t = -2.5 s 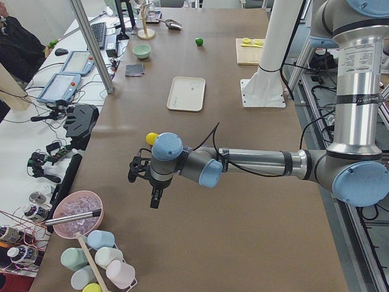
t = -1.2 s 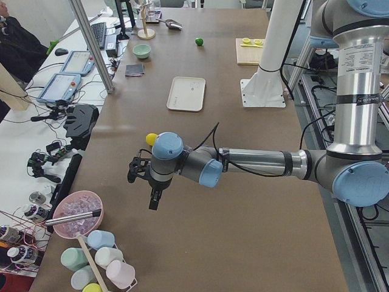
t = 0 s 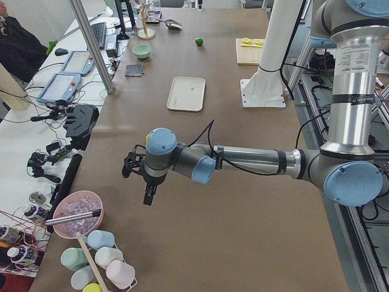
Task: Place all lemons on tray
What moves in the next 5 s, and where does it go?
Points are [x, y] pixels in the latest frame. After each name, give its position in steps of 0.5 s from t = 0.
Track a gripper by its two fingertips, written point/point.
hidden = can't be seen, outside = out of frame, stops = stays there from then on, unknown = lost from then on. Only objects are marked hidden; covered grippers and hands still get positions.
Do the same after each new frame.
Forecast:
robot's left gripper: [148, 202]/[154, 181] [149, 202]/[155, 182] [149, 195]/[155, 175] [147, 185]/[155, 166] [144, 165]/[155, 149] [145, 146]/[154, 131] [148, 138]/[155, 123] [149, 139]/[154, 126] [150, 142]/[155, 129] [151, 145]/[157, 132] [153, 146]/[159, 134]
robot's right gripper: [201, 11]/[200, 6] [201, 11]/[200, 7] [200, 11]/[199, 7] [200, 11]/[199, 7] [199, 12]/[198, 9] [199, 13]/[198, 11] [196, 20]/[197, 17] [195, 28]/[197, 25] [192, 33]/[194, 30] [189, 36]/[192, 33] [190, 37]/[192, 33]

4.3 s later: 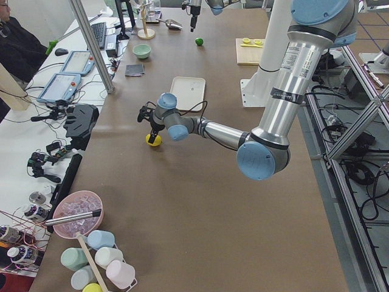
yellow lemon: [154, 140] [152, 137] [150, 134] [148, 131] [146, 125] [145, 119] [148, 111] [157, 102] [166, 93] [174, 95] [180, 97]
green lime: [199, 42] [199, 42] [199, 42] [199, 42] [199, 42] [199, 42] [198, 42] [195, 43] [191, 44] [190, 48] [189, 53]
robot's left gripper: [151, 144]/[157, 131] [153, 146]/[158, 134] [153, 144]/[157, 134] [147, 137]/[151, 127] [146, 135]/[150, 125] [144, 129]/[148, 119] [145, 118]/[149, 108] [156, 107]/[158, 97] [166, 98]/[167, 89] [176, 99]/[178, 91] [181, 102]/[183, 94]
robot's right gripper: [191, 35]/[193, 32] [189, 36]/[192, 33] [190, 38]/[193, 35] [194, 41]/[196, 38] [198, 41]/[201, 37] [199, 45]/[201, 40] [199, 46]/[201, 42] [199, 45]/[200, 43] [192, 48]/[194, 45] [189, 52]/[190, 50] [189, 58]/[190, 56]

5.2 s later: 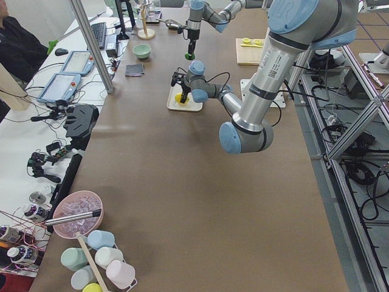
green lime: [190, 56] hidden [192, 80] stops
robot's left gripper: [181, 102]/[183, 93] [173, 96]/[177, 84] [157, 98]/[163, 85] [146, 112]/[154, 99] [142, 133]/[150, 118] [137, 156]/[147, 141] [128, 183]/[141, 167] [142, 197]/[153, 178] [151, 206]/[158, 185] [151, 202]/[157, 181] [154, 207]/[160, 186]
robot's right gripper: [190, 62]/[192, 59] [196, 74]/[197, 71] [194, 84]/[195, 81] [190, 84]/[191, 80] [178, 67]/[179, 61] [172, 42]/[174, 37] [172, 21]/[172, 15] [189, 4]/outside [200, 5]/outside [201, 7]/[200, 2] [201, 7]/[201, 3]

